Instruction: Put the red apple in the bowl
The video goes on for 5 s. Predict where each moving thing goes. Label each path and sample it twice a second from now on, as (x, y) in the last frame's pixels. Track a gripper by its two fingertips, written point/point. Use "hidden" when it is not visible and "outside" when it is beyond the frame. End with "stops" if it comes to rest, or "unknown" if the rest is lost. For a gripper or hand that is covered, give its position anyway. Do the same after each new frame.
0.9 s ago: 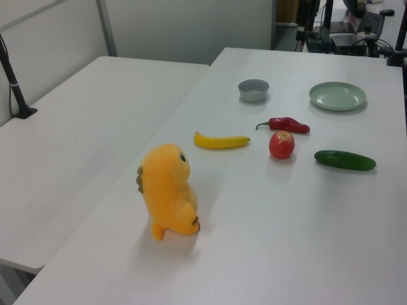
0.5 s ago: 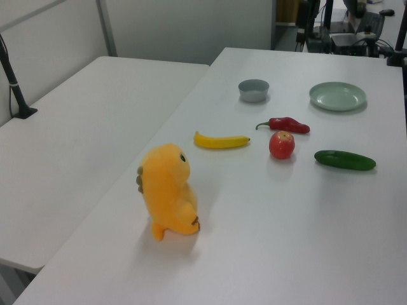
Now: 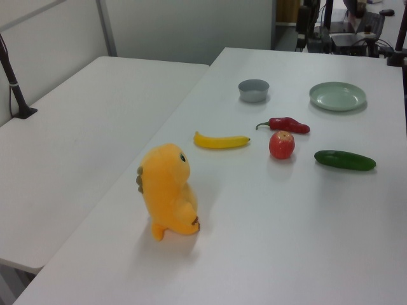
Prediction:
red apple: (282, 145) (282, 145) (282, 145) (282, 145) (282, 145) (282, 145) (282, 145) (282, 146) (282, 137) (276, 104) (270, 76)
gripper: (308, 38)/(301, 48) (309, 58)/(305, 69) (304, 81)/(299, 93) (294, 103)/(290, 116) (282, 120)/(276, 133) (282, 132)/(277, 146) (282, 135)/(279, 150) (281, 138)/(279, 151) (282, 132)/(280, 144) (277, 97)/(272, 108) (272, 68)/(265, 77)

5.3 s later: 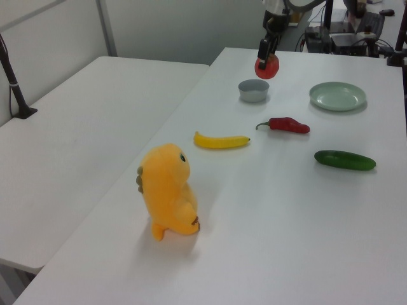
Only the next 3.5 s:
red apple: (267, 66) (258, 71) (254, 78) (255, 81) (256, 84) stops
gripper: (270, 60)/(262, 69) (262, 61)/(254, 70) (257, 72)/(249, 80) (259, 73)/(251, 82) (261, 74)/(252, 85) (261, 59)/(251, 70) (289, 20)/(281, 30) (327, 14)/(321, 23)

